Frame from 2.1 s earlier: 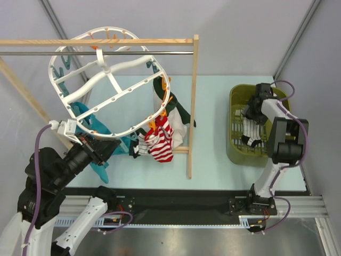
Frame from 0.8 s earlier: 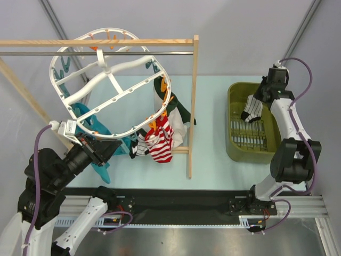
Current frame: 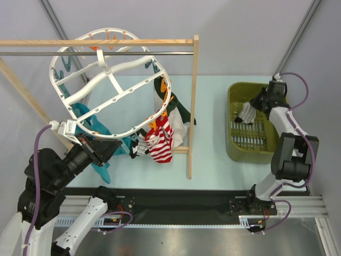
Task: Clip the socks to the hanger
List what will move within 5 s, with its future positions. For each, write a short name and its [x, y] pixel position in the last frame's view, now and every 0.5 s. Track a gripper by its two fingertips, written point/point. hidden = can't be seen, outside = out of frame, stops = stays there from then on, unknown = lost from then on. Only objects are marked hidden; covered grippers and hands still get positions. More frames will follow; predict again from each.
white sock with black stripes: [247, 113] [244, 123] [244, 126] [246, 120] [248, 112] [250, 108] [247, 109] [244, 109] [244, 109] [246, 110] [246, 122]
robot's right gripper: [252, 103]/[252, 103] [252, 111]/[262, 118] [242, 122]/[253, 127] [248, 123]/[248, 123] [257, 102]/[257, 102] [255, 108]/[256, 109] [247, 106]/[254, 111] [244, 103]/[251, 106] [247, 109]/[248, 109] [253, 95]/[253, 95] [247, 123]/[247, 123]

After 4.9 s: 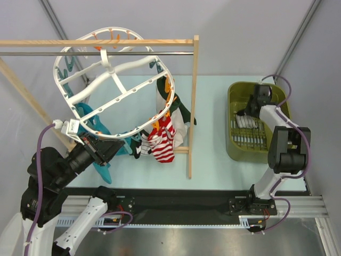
white sock with black stripes: [247, 119] [245, 127] [245, 128] [246, 119] [248, 111] [247, 110] [247, 110] [246, 111] [243, 112] [241, 112] [238, 112]
robot's right gripper: [249, 113]/[249, 113] [247, 115]/[258, 121] [245, 125]/[253, 134] [249, 123]/[249, 123] [256, 104]/[256, 104] [249, 106]/[258, 108] [261, 110]/[267, 117] [257, 108]/[261, 115] [254, 110]/[259, 117] [252, 111]/[259, 119] [247, 112]/[252, 119]

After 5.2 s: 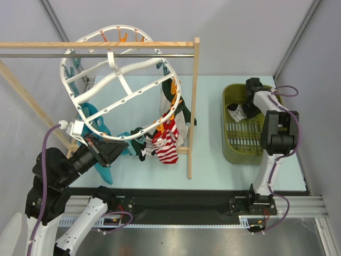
white sock with black stripes: [237, 112] [243, 114] [232, 115] [203, 161] [164, 183] [145, 169] [146, 169] [146, 168] [143, 167] stops
white round clip hanger: [120, 83] [120, 83] [120, 83] [123, 84] [125, 85] [126, 86] [127, 87] [127, 87] [126, 87] [122, 90] [118, 91]
robot's right gripper: [246, 114]/[249, 118] [254, 111]/[254, 111] [241, 106]/[241, 106] [205, 150]/[205, 150] [158, 172]/[158, 172] [145, 157]/[145, 157] [147, 157]/[147, 157] [148, 155]/[148, 155] [145, 155]/[145, 155] [144, 154]/[144, 154] [142, 152]/[142, 152]

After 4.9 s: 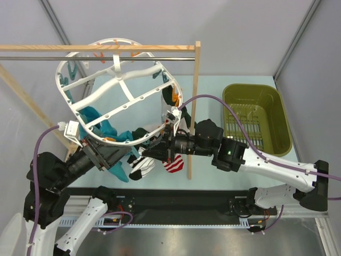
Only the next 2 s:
white sock with black stripes: [141, 165] [142, 165] [138, 160] [133, 160] [130, 166]
robot's left gripper: [127, 145]/[130, 147] [122, 148]/[128, 152] [117, 153]/[126, 155] [99, 158]/[107, 161] [83, 161]/[92, 164]
robot's right gripper: [143, 152]/[143, 152] [141, 152]/[142, 150] [146, 148]/[148, 144] [150, 143]/[154, 139] [158, 152]/[165, 145]

